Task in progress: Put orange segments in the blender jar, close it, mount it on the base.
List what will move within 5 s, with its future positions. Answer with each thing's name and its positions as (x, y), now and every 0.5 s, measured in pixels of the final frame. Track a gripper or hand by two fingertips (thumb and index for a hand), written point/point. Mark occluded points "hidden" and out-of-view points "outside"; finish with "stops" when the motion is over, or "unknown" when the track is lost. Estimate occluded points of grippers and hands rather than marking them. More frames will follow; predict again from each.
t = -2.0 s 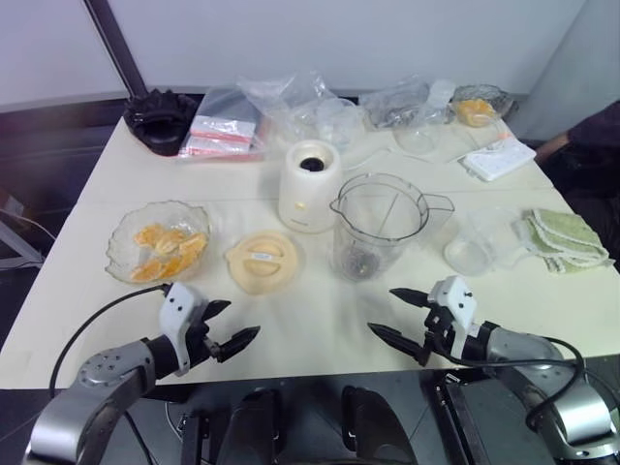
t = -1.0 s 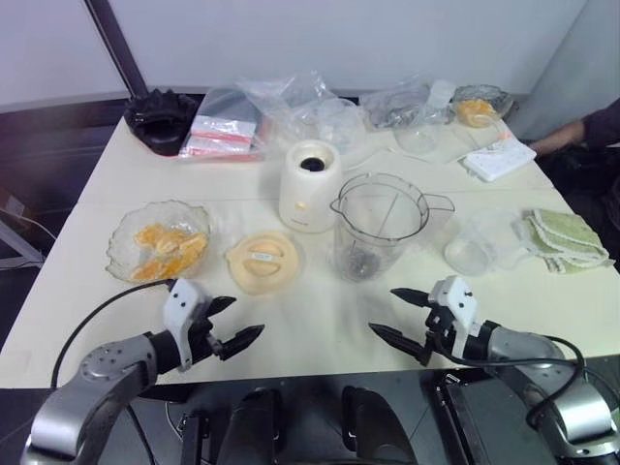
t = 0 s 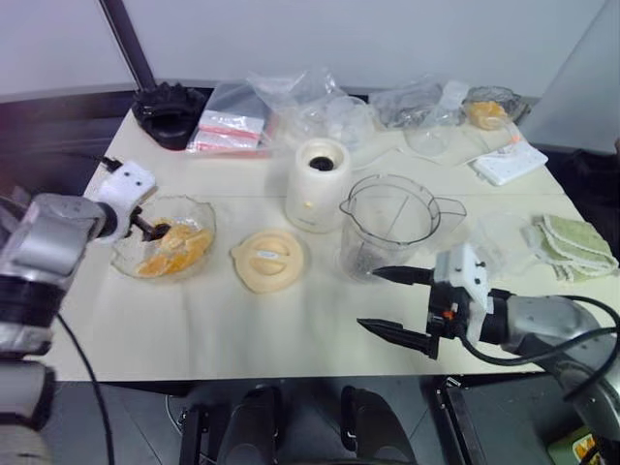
orange segment: (176, 237) (176, 237) (175, 239) (174, 241) (148, 216) (256, 118) (389, 153) (404, 196) (386, 228) (365, 252) (362, 252)
clear plastic measuring cup: (497, 246) (497, 246) (493, 245) (490, 244) (488, 243) (502, 248) (499, 248) (497, 247) (496, 247) (487, 244) (485, 242)
green cloth: (574, 247) (573, 247) hidden hidden hidden (607, 230) (608, 237) (610, 239) (612, 244) (608, 240) (596, 227)
left gripper: (167, 231)/(170, 226) (193, 240)/(178, 226) (195, 243)/(179, 227) (181, 255)/(177, 237) (149, 238)/(155, 219) (265, 127)/(262, 114) (403, 159)/(393, 144) (400, 195)/(389, 172) (354, 212)/(341, 178) (311, 241)/(296, 197) (304, 248)/(288, 204)
right gripper: (356, 320)/(371, 272) (352, 312)/(371, 267) (351, 308)/(373, 265) (348, 311)/(370, 270) (352, 311)/(375, 274) (395, 295)/(423, 263) (419, 298)/(453, 269) (444, 297)/(486, 278) (482, 292)/(531, 288) (513, 285)/(568, 293) (509, 272)/(555, 275)
hand on the left: outside (569, 212)/(572, 217) outside outside (605, 214)/(615, 221) (593, 214)/(604, 213) (592, 216)/(603, 221) outside outside (604, 223)/(611, 231) (590, 210)/(596, 220)
hand on the right: outside outside outside outside (601, 234)/(612, 248) outside outside outside outside (612, 239)/(608, 250) (610, 234)/(606, 244)

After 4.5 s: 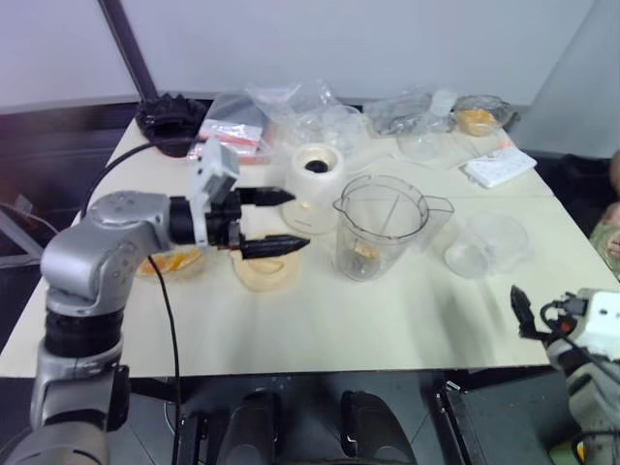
clear plastic measuring cup: (487, 244) (485, 242) (482, 240) (481, 239) (486, 238) (483, 144) (429, 134) (413, 149) (405, 150) (412, 136) (456, 145)
clear blender jar: (379, 229) (375, 228) (372, 227) (370, 227) stops
green cloth: (608, 240) (596, 227) (583, 213) (580, 206) (596, 226) hidden hidden (535, 198) stops
left gripper: (311, 241)/(296, 197) (304, 248)/(288, 204) (297, 255)/(279, 211) (292, 258)/(274, 215) (291, 257)/(272, 213) (277, 236)/(257, 197) (271, 229)/(252, 191) (272, 229)/(251, 192) (273, 228)/(253, 192) (274, 228)/(254, 192) (281, 231)/(260, 195)
right gripper: (513, 285)/(568, 293) (509, 272)/(555, 275) (505, 259)/(542, 258) (503, 251)/(530, 247) (512, 245)/(525, 242) (521, 142)/(530, 137) (469, 109)/(474, 99) (438, 109)/(436, 96) (428, 107)/(421, 94) (441, 101)/(439, 88) (493, 131)/(499, 121)
hand on the left: (604, 223)/(611, 231) (590, 210)/(596, 220) (576, 197)/(581, 210) (575, 189)/(579, 203) (586, 216)/(592, 225) outside outside outside outside outside outside
hand on the right: (612, 239)/(608, 250) (610, 234)/(606, 244) (607, 230)/(604, 239) (604, 227)/(602, 234) outside outside outside outside outside outside outside

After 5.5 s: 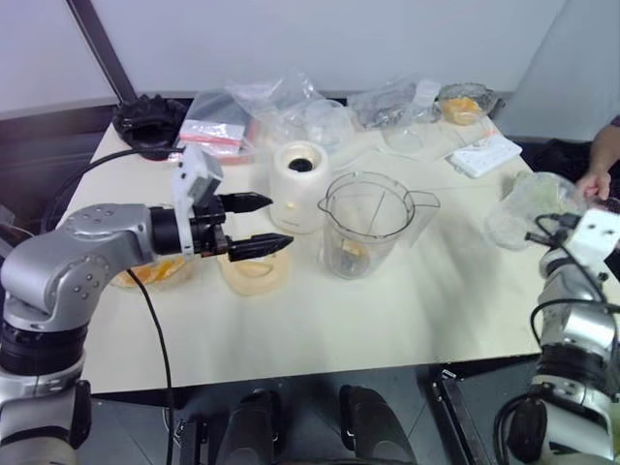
orange segment: (354, 250) (354, 250) (354, 250) (354, 250) (356, 251) (369, 253) stops
clear plastic measuring cup: (534, 211) (510, 235) (502, 237) (505, 237) (512, 240) (528, 248) stops
cream blender lid: (254, 264) (254, 264) (254, 264) (254, 264) (257, 264) (267, 262) (267, 262) (308, 233) (359, 196) (402, 176) (400, 201)
clear blender jar: (365, 226) (365, 226) (361, 226) (365, 226) (368, 227) (383, 229) stops
green cloth: (537, 201) (539, 201) (537, 199) (542, 201) (550, 204) (567, 213) stops
small glass bowl: (604, 212) (601, 213) (596, 210) (538, 151) hidden hidden hidden hidden hidden hidden hidden
left gripper: (294, 238)/(273, 201) (292, 247)/(272, 210) (292, 250)/(270, 213) (291, 250)/(269, 213) (263, 250)/(244, 217) (267, 261)/(265, 235) (269, 264)/(270, 248) (309, 234)/(309, 220) (359, 200)/(359, 182) (401, 181)/(402, 160) (398, 203)/(399, 185)
right gripper: (562, 225)/(573, 220) (531, 243)/(542, 239) (513, 252)/(552, 250) (506, 264)/(553, 262) (504, 272)/(558, 277) (459, 301)/(507, 285) (425, 289)/(468, 269) (427, 283)/(470, 268) (432, 276)/(476, 265) (437, 270)/(481, 265) (438, 270)/(483, 265)
hand on the left: (603, 198)/(578, 199) (602, 198)/(577, 205) (593, 195)/(567, 202) (542, 150)/(516, 144) (523, 157)/(512, 152) outside outside (555, 189)/(552, 187) (579, 214)/(582, 216) (596, 234)/(604, 241) (596, 232)/(599, 243)
hand on the right: outside (611, 229)/(600, 233) (610, 227)/(592, 230) (602, 224)/(597, 229) (596, 238)/(593, 245) (609, 252)/(614, 260) (603, 248)/(604, 255) outside outside outside (606, 253)/(615, 258)

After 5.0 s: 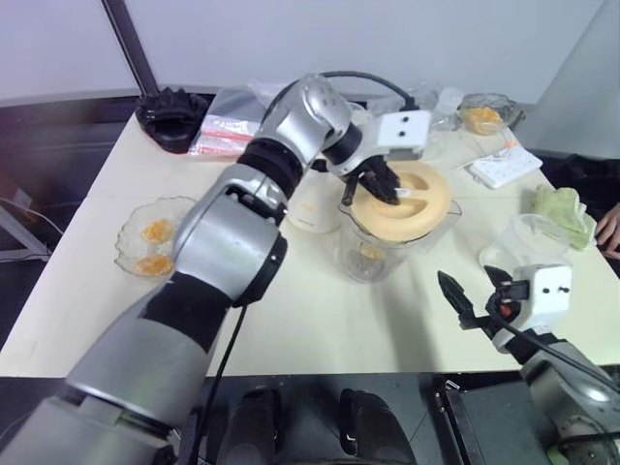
orange segment: (369, 253) (367, 253) (367, 253) (367, 253) (367, 253) (373, 255) (379, 258) (377, 257) (366, 238) (353, 165) (340, 92)
cream blender lid: (400, 201) (386, 201) (381, 212) (382, 213) (385, 213) (392, 211) (394, 211) (391, 210) (381, 192) (370, 98) (359, 3)
clear blender jar: (383, 229) (378, 230) (378, 230) (378, 230) (378, 230) (385, 232) (387, 235) (386, 234) (375, 215) (362, 136) (349, 57)
green cloth: (564, 216) (559, 214) (564, 216) (564, 216) (564, 216) (567, 221) (572, 226) (571, 223) (566, 211) (565, 206) (563, 201)
left gripper: (398, 203)/(399, 185) (384, 202)/(388, 185) (379, 215)/(383, 198) (382, 216)/(385, 199) (384, 216)/(387, 199) (393, 212)/(394, 196) (398, 212)/(396, 195) (402, 204)/(396, 180) (390, 168)/(377, 134) (318, 182)/(297, 151) (246, 195)/(217, 168)
right gripper: (438, 270)/(483, 265) (424, 268)/(469, 264) (421, 267)/(465, 262) (406, 241)/(443, 227) (417, 234)/(431, 226) (422, 237)/(435, 230) (425, 239)/(438, 231) (424, 237)/(437, 229) (417, 217)/(430, 208) (408, 133)/(421, 122) (399, 49)/(412, 37)
hand on the left: (596, 232)/(599, 243) (591, 232)/(595, 243) (595, 233)/(599, 245) (596, 233)/(601, 246) (595, 233)/(600, 245) (600, 238)/(604, 249) (604, 243)/(607, 255) (602, 240)/(605, 252) (598, 228)/(601, 239) (597, 222)/(599, 232) (595, 215)/(598, 226)
hand on the right: (606, 253)/(615, 258) (600, 251)/(609, 258) (603, 251)/(611, 258) (604, 251)/(612, 258) (603, 250)/(612, 258) (608, 253)/(616, 260) outside outside outside outside (604, 229)/(613, 236)

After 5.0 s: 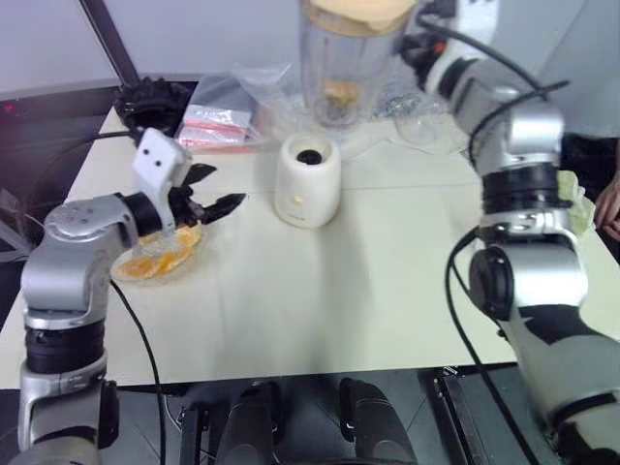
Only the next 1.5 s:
orange segment: (340, 92) (312, 126) (310, 142) (312, 142)
cream blender lid: (359, 3) (318, 31) (311, 54) (314, 52)
clear blender jar: (349, 57) (316, 93) (312, 108) (314, 108)
left gripper: (246, 195)/(217, 168) (222, 194)/(189, 170) (229, 183)/(197, 162) (236, 187)/(203, 167)
right gripper: (399, 49)/(412, 37) (363, 85)/(375, 70) (356, 100)/(367, 83) (347, 130)/(380, 105)
hand on the left: (595, 215)/(598, 226) (592, 215)/(595, 226) (591, 217)/(595, 229) (604, 209)/(609, 219)

